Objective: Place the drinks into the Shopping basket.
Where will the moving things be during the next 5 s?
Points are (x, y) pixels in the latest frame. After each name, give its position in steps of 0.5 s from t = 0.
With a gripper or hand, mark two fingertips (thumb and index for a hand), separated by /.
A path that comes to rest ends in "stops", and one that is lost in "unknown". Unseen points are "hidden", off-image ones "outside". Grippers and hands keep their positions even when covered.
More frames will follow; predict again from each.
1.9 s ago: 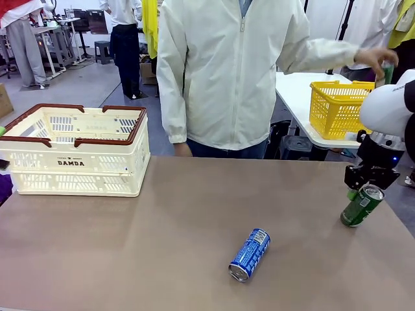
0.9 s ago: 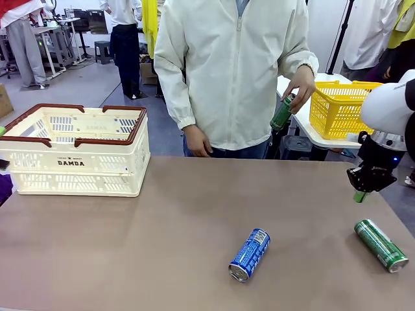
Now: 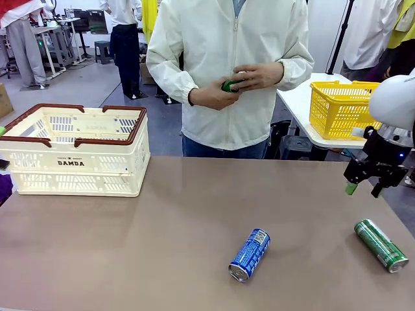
green drink can: (381, 246) (381, 246) (381, 246) (381, 246) (382, 245) (384, 245) (386, 245) (389, 239) (400, 213) (411, 187) (336, 176)
green drink can: (228, 87) (226, 85) (226, 84) (228, 85) (228, 85) (228, 85) (228, 85) (227, 86) (227, 86) (226, 86) (219, 86)
hand on the left: (227, 79)/(239, 94) (224, 79)/(236, 93) (223, 79)/(235, 91) (225, 79)/(237, 92) (225, 79)/(237, 93) (225, 79)/(237, 93) (225, 79)/(237, 93) (224, 79)/(237, 93) (223, 79)/(236, 94) (223, 80)/(235, 94) (215, 79)/(227, 94)
hand on the right: (233, 71)/(231, 78) (250, 119)/(251, 127) (260, 158)/(264, 166) (257, 158)/(261, 166) (258, 158)/(262, 166) (258, 158)/(262, 166) (259, 158)/(262, 166) (259, 158)/(263, 166) (259, 158)/(263, 166) (259, 158)/(263, 166) outside
robot's right gripper: (375, 197)/(350, 192) outside outside outside/(411, 203) (413, 229)/(378, 227) (397, 250)/(365, 248) (391, 251)/(365, 248) (385, 251)/(369, 248) (396, 226)/(380, 222) outside/(410, 191) (407, 188)/(387, 182)

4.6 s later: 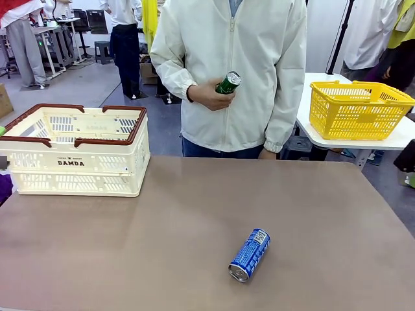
green drink can: (414, 181) (317, 175) (220, 168) (215, 181) (240, 195) (285, 211) (331, 226) (331, 226) (249, 195) (229, 198) (209, 201)
green drink can: (226, 86) (217, 86) (207, 86) (133, 161) (104, 201) (105, 218) (105, 235) stops
hand on the left: (222, 80)/(235, 94) (213, 79)/(225, 94) (204, 79)/(216, 95) (141, 162)/(131, 157) (117, 206)/(94, 191) (117, 222)/(89, 208) (118, 238)/(84, 224) (121, 236)/(86, 222) (211, 142)/(206, 148) (186, 150)/(182, 156) (162, 158)/(158, 165)
robot's right gripper: outside/(410, 193) (380, 179)/(361, 173) (224, 177)/(208, 174) (217, 191)/(201, 191) (277, 207)/(259, 201) (303, 222)/(285, 214) (303, 222)/(285, 214) (322, 240)/(303, 231) (252, 203)/(235, 198) (260, 197)/(243, 193) (212, 205)/(198, 205)

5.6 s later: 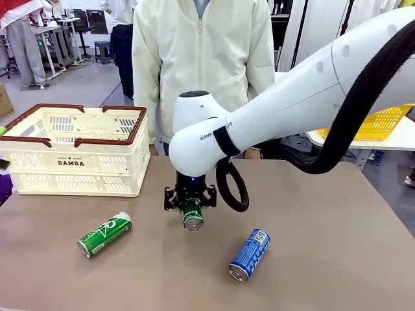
green drink can: (191, 212) (191, 220) stops
hand on the left: (159, 157)/(154, 164) (166, 158)/(162, 165) (176, 159)/(172, 166) (180, 158)/(176, 165) (185, 157)/(181, 165) stops
hand on the right: (245, 158)/(249, 165) (249, 158)/(253, 165) (256, 158)/(260, 165) (260, 158)/(264, 166) stops
robot's left gripper: (1, 136)/(6, 165) (1, 136)/(6, 165) (1, 136)/(6, 165) (1, 136)/(6, 165) (1, 136)/(6, 165) (1, 136)/(6, 165) (2, 134)/(6, 164) (134, 100)/(108, 131) (210, 142)/(175, 155) (216, 189)/(184, 196) (209, 212)/(178, 220)
robot's right gripper: (195, 217)/(182, 217) (200, 217)/(177, 218) (204, 207)/(173, 207) (257, 186)/(226, 170) (366, 197)/(366, 162) (414, 179)/outside (407, 179)/outside stops

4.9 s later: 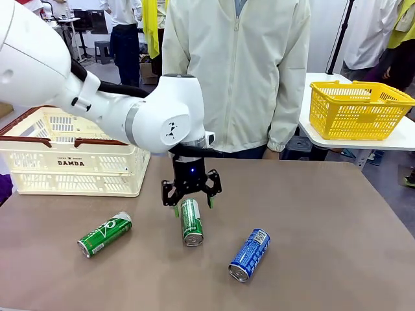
green drink can: (192, 222) (192, 222) (191, 221) (187, 212) (184, 203) (152, 133) (116, 108) (82, 122) (86, 134) (87, 141) (97, 167)
hand on the left: (184, 157)/(180, 165) outside outside outside outside (189, 155)/(185, 162) (191, 155)/(187, 161) (196, 154)/(191, 161) (200, 154)/(196, 160) (193, 154)/(189, 161) (179, 154)/(175, 161)
hand on the right: (263, 159)/(267, 166) (263, 159)/(267, 166) (263, 159)/(267, 166) (263, 158)/(267, 165) (264, 158)/(268, 165) (263, 157)/(267, 165) (265, 158)/(269, 165) (269, 159)/(273, 166) (272, 159)/(276, 166) (268, 159)/(272, 166) (256, 158)/(260, 166)
robot's left gripper: (210, 208)/(178, 215) (211, 220)/(181, 229) (211, 221)/(181, 230) (203, 227)/(184, 232) (197, 219)/(178, 223) (177, 130)/(157, 132) (108, 96)/(89, 100) (94, 127)/(76, 132) (97, 141)/(79, 145) (98, 146)/(80, 150) (102, 141)/(74, 147)

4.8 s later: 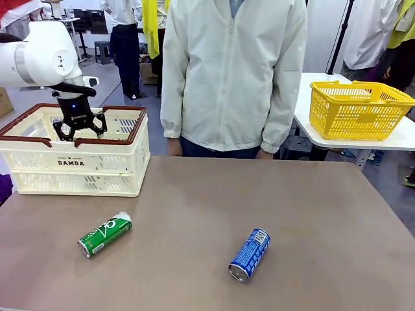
green drink can: (93, 166) (103, 169) (113, 171) stops
hand on the left: (182, 154)/(178, 161) (175, 154)/(171, 161) (169, 155)/(164, 162) (165, 150)/(163, 156) (172, 151)/(169, 158) (178, 155)/(173, 162) (178, 156)/(174, 163) (180, 156)/(176, 163) outside (180, 156)/(176, 163) outside
hand on the right: (256, 158)/(260, 166) (255, 158)/(259, 165) (254, 157)/(258, 164) (262, 153)/(266, 158) (260, 154)/(264, 160) (256, 157)/(260, 164) (255, 157)/(259, 164) (255, 157)/(259, 165) (257, 157)/(260, 165) (256, 157)/(260, 165) outside
robot's left gripper: (100, 145)/(77, 150) (102, 136)/(73, 142) (96, 88)/(66, 104) (41, 109)/(32, 148) (15, 143)/(15, 184) (17, 140)/(16, 180) (16, 140)/(16, 180) (16, 140)/(16, 180) (135, 171)/(99, 195) (255, 290)/(201, 275) (257, 285)/(202, 272)

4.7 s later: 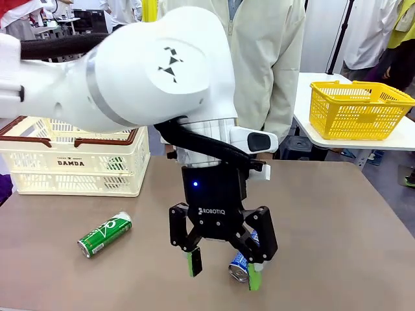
blue drink can: (250, 255) (250, 255) (250, 255) (250, 255) (250, 255) (250, 255) (250, 255) (250, 255) (248, 254) (246, 253) (219, 214)
robot's left gripper: (254, 288)/(200, 274) (267, 268)/(215, 263) (267, 259)/(223, 253) (262, 254)/(226, 243) (277, 252)/(240, 248) (276, 274)/(240, 257) (268, 274)/(237, 249) (271, 269)/(241, 244) (264, 261)/(239, 237) (260, 264)/(242, 247) (254, 249)/(239, 236)

